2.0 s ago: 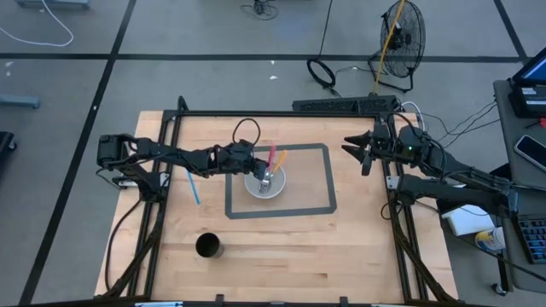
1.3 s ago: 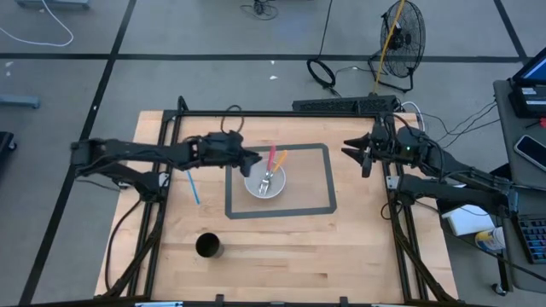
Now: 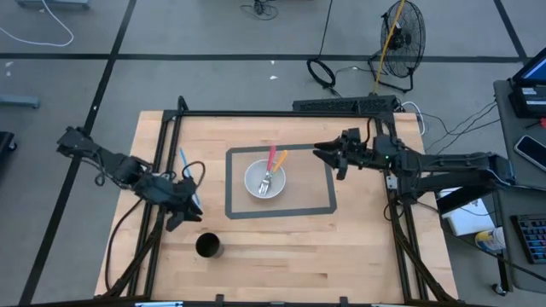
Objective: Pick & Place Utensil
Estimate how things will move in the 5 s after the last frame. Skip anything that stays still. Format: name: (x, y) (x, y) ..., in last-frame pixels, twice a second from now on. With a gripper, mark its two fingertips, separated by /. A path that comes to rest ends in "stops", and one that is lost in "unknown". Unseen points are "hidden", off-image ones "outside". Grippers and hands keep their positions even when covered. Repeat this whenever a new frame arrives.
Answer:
black cup: (210, 246) (210, 246) (210, 246) (215, 246) (238, 234) (260, 226) (272, 225) stops
robot's left gripper: (203, 214)/(202, 220) (210, 229)/(211, 235) (209, 232)/(210, 237) (212, 233)/(212, 233) (229, 217)/(229, 218) (259, 213)/(259, 214) (272, 208)/(272, 209) (269, 213)/(269, 213) (268, 211)/(268, 213) (273, 207)/(274, 215) (271, 191)/(272, 202)
robot's right gripper: (314, 150)/(315, 145) (312, 165)/(312, 159) (315, 170)/(314, 163) (315, 171)/(314, 165) (315, 174)/(314, 167) (316, 182)/(314, 175) (318, 192)/(316, 185) (323, 199)/(320, 192) (325, 197)/(323, 190) (325, 197)/(322, 190) (319, 200)/(316, 193)

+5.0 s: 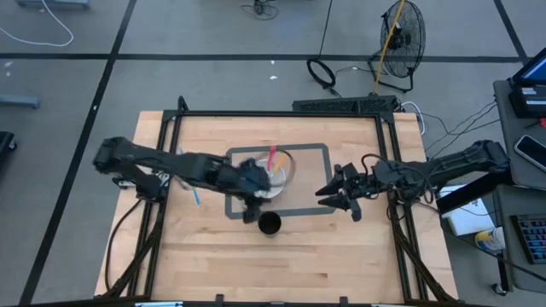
black cup: (270, 224) (270, 224) (270, 224) (270, 224) (270, 225) (272, 226) (273, 227) (280, 222) (298, 189) (311, 168) (312, 171)
robot's left gripper: (271, 191)/(272, 202) (229, 162)/(233, 171) (222, 166)/(225, 174) stops
robot's right gripper: (319, 200)/(316, 193) (293, 212)/(292, 204) (278, 212)/(278, 204) (273, 215)/(275, 204) (272, 219)/(274, 208) (272, 215)/(273, 211) (275, 211)/(275, 211) (281, 206)/(281, 206) (306, 175)/(306, 175) (316, 156)/(316, 156) (317, 158)/(317, 158)

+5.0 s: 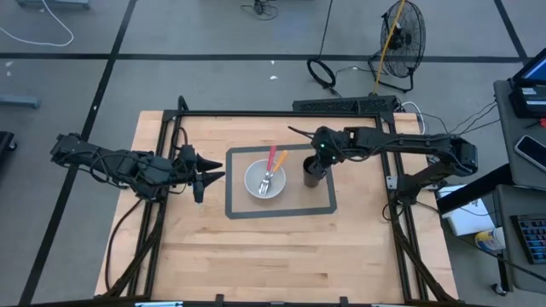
black cup: (312, 171) (306, 170) (305, 170) (302, 175) stops
robot's left gripper: (223, 164)/(226, 172) (222, 161)/(225, 169) (222, 160)/(225, 168) (222, 157)/(225, 165) (222, 157)/(225, 165) (222, 157)/(225, 165) (222, 157)/(225, 165) (222, 159)/(225, 167) (222, 159)/(225, 167) (222, 159)/(225, 167) (203, 164)/(209, 166)
robot's right gripper: (317, 158)/(317, 158) (314, 157)/(314, 157) (311, 157)/(311, 157) (307, 163)/(307, 163) (310, 162)/(310, 162) (311, 162)/(311, 162) (309, 164)/(311, 162) (304, 164)/(307, 161) (302, 166)/(307, 161) (302, 162)/(308, 156) (311, 151)/(317, 144)

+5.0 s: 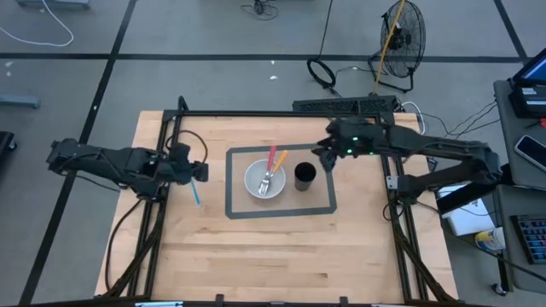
blue straw: (189, 177) (189, 177) (189, 177) (189, 177) (189, 177) (189, 177) (190, 177) (192, 179) (194, 180) (198, 182) (202, 180)
robot's left gripper: (203, 164)/(209, 166) (198, 168)/(201, 168) (185, 163)/(192, 164) (181, 156)/(193, 157) (178, 156)/(190, 156) (179, 164)/(191, 163) (185, 162)/(192, 162) (192, 163)/(194, 163) (200, 166)/(201, 167) (208, 168)/(208, 168) (210, 163)/(210, 163)
robot's right gripper: (311, 151)/(317, 144) (331, 139)/(335, 132) (332, 142)/(337, 135) (329, 144)/(334, 137) stops

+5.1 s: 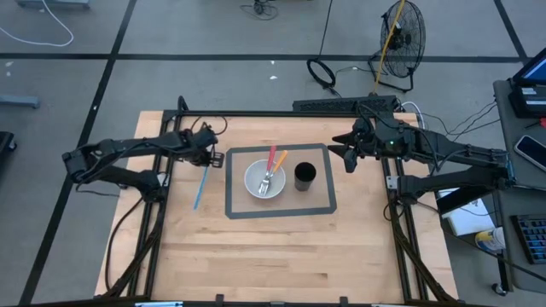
blue straw: (203, 180) (215, 168) (230, 154) (244, 151) (262, 158) (271, 163) (272, 167) (274, 170) (276, 172) (278, 174) (280, 176)
robot's left gripper: (210, 161)/(210, 161) (219, 152)/(219, 152) (232, 132)/(232, 132) (240, 136)/(240, 136) (263, 147)/(263, 147) (273, 154)/(273, 154) (272, 158)/(272, 158) (272, 160)/(272, 160) (280, 165)/(280, 165) stops
robot's right gripper: (328, 146)/(332, 139) (327, 146)/(332, 139) (315, 148)/(319, 141) (310, 140)/(313, 132) (308, 142)/(309, 134) (301, 147)/(301, 137) (292, 158)/(288, 147) (283, 161)/(279, 151) (283, 158)/(280, 148) (282, 157)/(280, 150) (281, 154)/(281, 153)

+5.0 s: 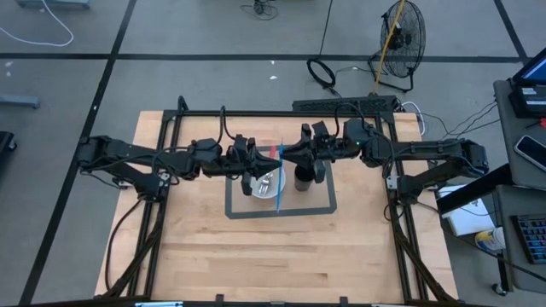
blue straw: (280, 176) (280, 175) (282, 173) (293, 164) (310, 153) (309, 158) (308, 162) (309, 163) (310, 165) (312, 160) (305, 156)
robot's left gripper: (281, 163)/(281, 163) (281, 162)/(281, 163) (281, 157)/(282, 164) (277, 156)/(277, 168) (249, 141)/(252, 152) (242, 138)/(245, 149) (242, 138)/(245, 150) (242, 138)/(245, 150) (242, 138)/(245, 150) (241, 137)/(245, 147) (241, 135)/(245, 145)
robot's right gripper: (281, 154)/(281, 153) (281, 155)/(281, 155) (281, 156)/(281, 156) (295, 146)/(295, 146) (314, 134)/(314, 134) (308, 142)/(308, 142) (310, 148)/(310, 148) (311, 153)/(311, 153) (311, 156)/(312, 151) (320, 148)/(323, 139) (338, 144)/(339, 136)

